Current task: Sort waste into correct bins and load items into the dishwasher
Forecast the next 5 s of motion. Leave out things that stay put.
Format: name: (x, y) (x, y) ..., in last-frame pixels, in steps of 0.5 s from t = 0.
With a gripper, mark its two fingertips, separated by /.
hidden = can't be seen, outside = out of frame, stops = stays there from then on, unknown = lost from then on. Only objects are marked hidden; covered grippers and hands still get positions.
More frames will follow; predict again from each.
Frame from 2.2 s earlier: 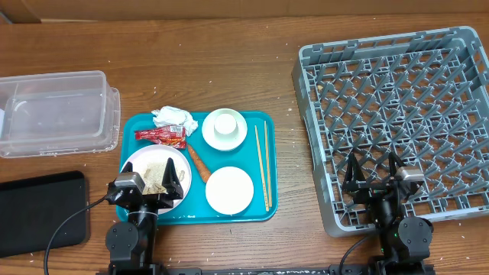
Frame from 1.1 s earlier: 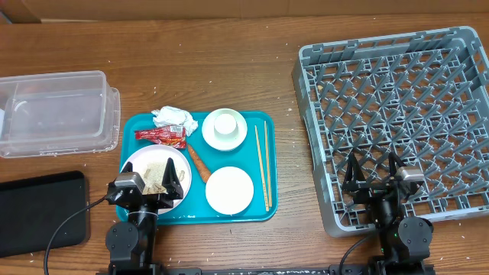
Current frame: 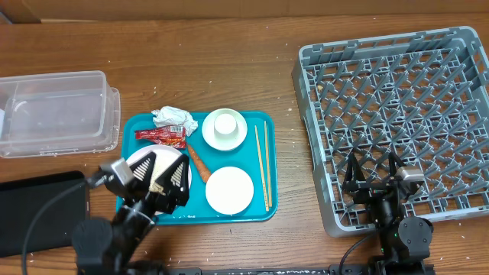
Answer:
large pink plate: (156, 180) (156, 180) (156, 180) (156, 180) (156, 180) (156, 180) (155, 180) (154, 183) (150, 189) (140, 185) (119, 177)
rice and peanut scraps: (156, 184) (156, 184) (156, 184) (156, 184) (156, 184) (156, 184) (156, 184) (155, 188) (152, 196) (143, 191) (122, 181)
robot's left gripper: (154, 153)/(183, 155) (148, 161)/(187, 153) (146, 178)/(184, 164) (155, 175)/(190, 167) (167, 188)/(197, 182) (169, 198)/(192, 192) (179, 192)/(198, 190) (187, 188)/(191, 188) (185, 194)/(185, 194) (179, 175)/(179, 175) (155, 162)/(155, 162)

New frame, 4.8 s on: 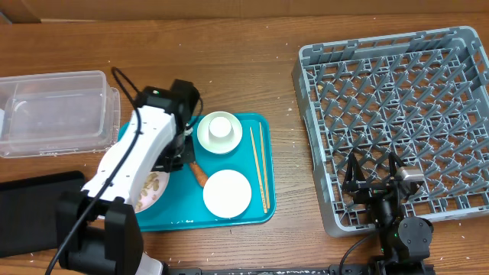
large pink plate: (133, 180) (97, 173) (57, 180) (38, 194) (34, 200) (21, 201) (16, 189) (30, 200) (70, 190) (116, 187) (148, 188)
rice and peanut scraps: (136, 183) (101, 176) (64, 186) (49, 200) (47, 218) (46, 228) stops
robot's left gripper: (168, 171)/(168, 171) (131, 145)/(132, 145) (82, 152)/(82, 152) (52, 160)/(52, 160) (28, 169)/(28, 168) outside outside (5, 178)/(5, 178) (79, 160)/(79, 160) (156, 164)/(156, 164) (181, 174)/(187, 172)

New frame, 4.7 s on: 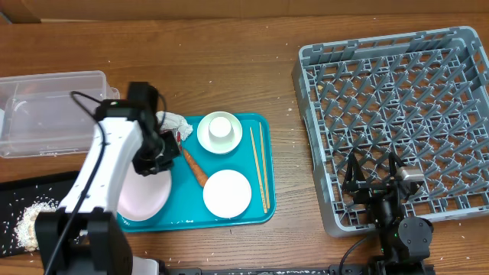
large pink plate: (138, 187) (157, 188) stops
crumpled white napkin: (170, 125) (170, 125) (170, 125) (170, 125) (171, 125) (171, 125) (169, 120) (168, 115) (97, 113) (60, 127) (59, 133)
robot's left gripper: (168, 167)/(168, 167) (177, 178)/(188, 174) (154, 124)/(192, 111) (151, 124)/(186, 109) (155, 133)/(184, 119) (157, 136)/(184, 118) (160, 132)/(181, 119) (167, 115)/(167, 115) (84, 75)/(85, 74) (81, 118)/(106, 86) (136, 130)/(167, 105)

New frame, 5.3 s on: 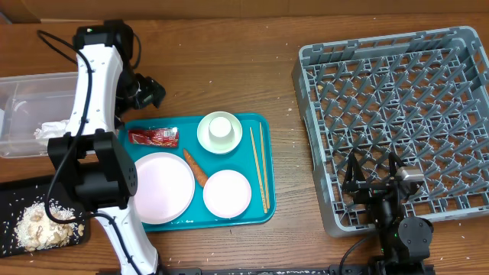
red wrapper: (154, 136) (154, 136) (154, 136) (158, 135) (162, 134) (135, 127) (81, 114) stops
robot's left gripper: (126, 129)/(157, 107) (118, 134)/(151, 109) (149, 149)/(173, 125) (156, 146)/(171, 129) (165, 139)/(166, 138) (138, 91)/(138, 91) (44, 124)/(58, 96) (161, 103)/(195, 88) (142, 103)/(178, 87) (129, 117)/(161, 94) (137, 113)/(167, 89)
robot's right gripper: (345, 158)/(384, 157) (345, 158)/(384, 157) (345, 158)/(384, 157) (345, 158)/(384, 157) (345, 158)/(384, 157) (345, 158)/(384, 157) (345, 158)/(384, 157) (345, 158)/(384, 157) (345, 158)/(384, 157) (304, 197)/(330, 163) (324, 195)/(348, 158)

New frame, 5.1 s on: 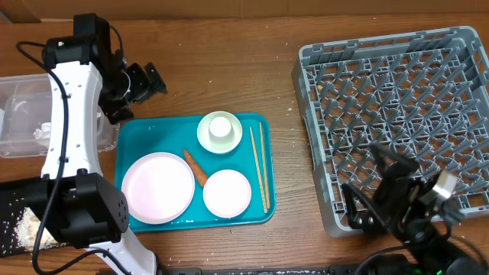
white cup: (220, 129) (220, 129) (220, 129) (220, 129) (220, 129) (220, 129) (221, 126) (280, 86) (375, 60) (383, 94) (380, 95)
robot's left gripper: (134, 115)/(166, 92) (114, 125)/(149, 105) (106, 127)/(143, 107) (105, 126)/(142, 106) (66, 150)/(96, 120) (55, 157)/(83, 125) stops
robot's right gripper: (329, 178)/(360, 143) (260, 76)/(274, 53) (209, 108)/(225, 105) (195, 96)/(234, 79) (203, 117)/(237, 106) (203, 133)/(234, 124) (210, 136)/(231, 129) (257, 56)/(281, 57) (383, 61)/(406, 70) (379, 84)/(409, 96) (277, 70)/(305, 77)

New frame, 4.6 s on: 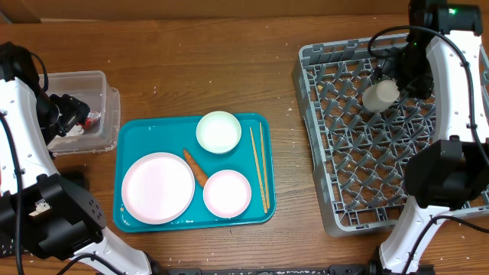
white bowl: (219, 132) (219, 132) (220, 132) (222, 131) (288, 97) (381, 50) (451, 108) (376, 115) (370, 132) (362, 133) (360, 134)
robot's right gripper: (375, 88)/(406, 101) (241, 86)/(270, 86) (192, 145)/(213, 135) (209, 145)/(209, 144) (246, 91)/(246, 91) (374, 38)/(375, 38) (428, 93)/(428, 93) (368, 110)/(368, 110) (379, 125)/(380, 128) (396, 114)/(406, 126) (325, 123)/(347, 128)

